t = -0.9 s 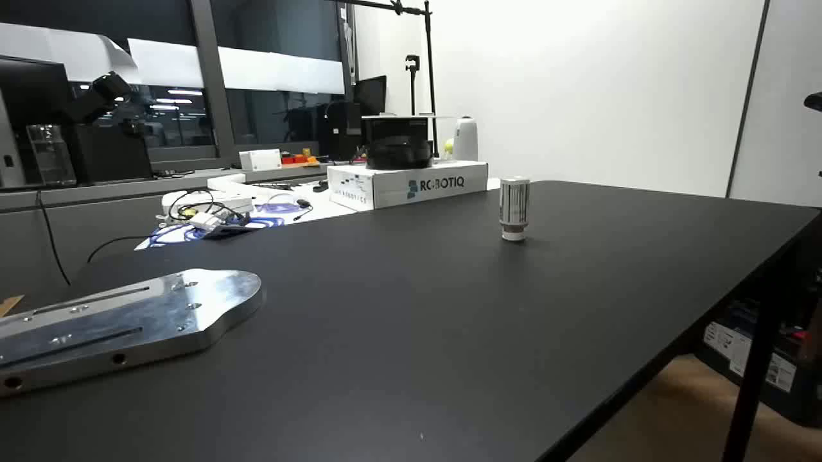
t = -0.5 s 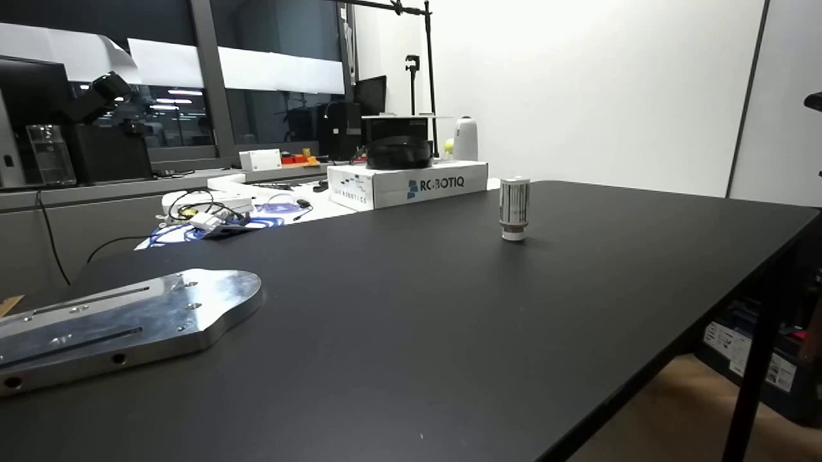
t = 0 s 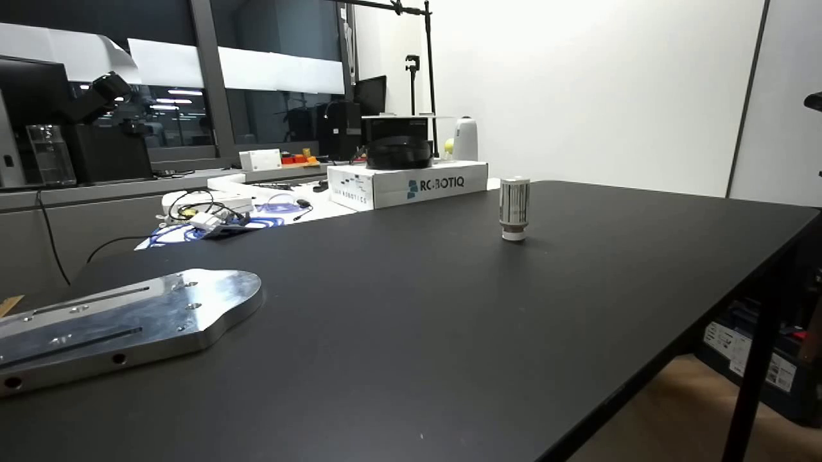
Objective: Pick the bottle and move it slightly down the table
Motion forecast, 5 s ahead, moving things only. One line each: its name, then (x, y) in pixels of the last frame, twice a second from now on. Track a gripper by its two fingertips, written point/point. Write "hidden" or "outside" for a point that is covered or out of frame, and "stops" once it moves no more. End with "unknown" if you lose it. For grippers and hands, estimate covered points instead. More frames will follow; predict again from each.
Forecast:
white labelled bottle: (514, 209) (514, 209) (514, 209) (514, 209) (514, 209) (514, 209) (514, 206) (518, 183) (530, 148) (569, 101) (609, 120)
gripper: outside outside (544, 81)/(520, 79) (534, 140)/(509, 142) (531, 164)/(507, 168) (533, 173)/(509, 179) (533, 177)/(512, 184) (527, 186)/(515, 191) (539, 121)/(526, 122) (582, 73)/(571, 69) (625, 95)/(614, 92)

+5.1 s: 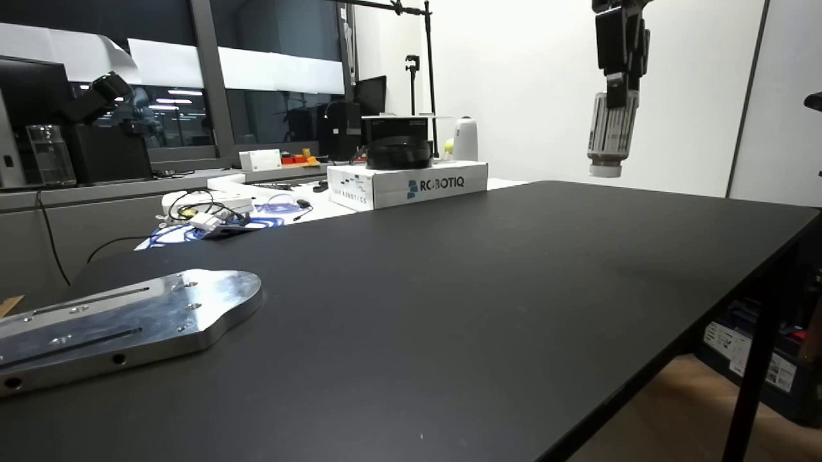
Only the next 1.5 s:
white labelled bottle: (613, 132) (606, 192) (608, 223) (603, 224)
gripper: (627, 110)/(617, 108) (621, 170)/(610, 173) (623, 198)/(611, 204) (628, 185)/(611, 192)

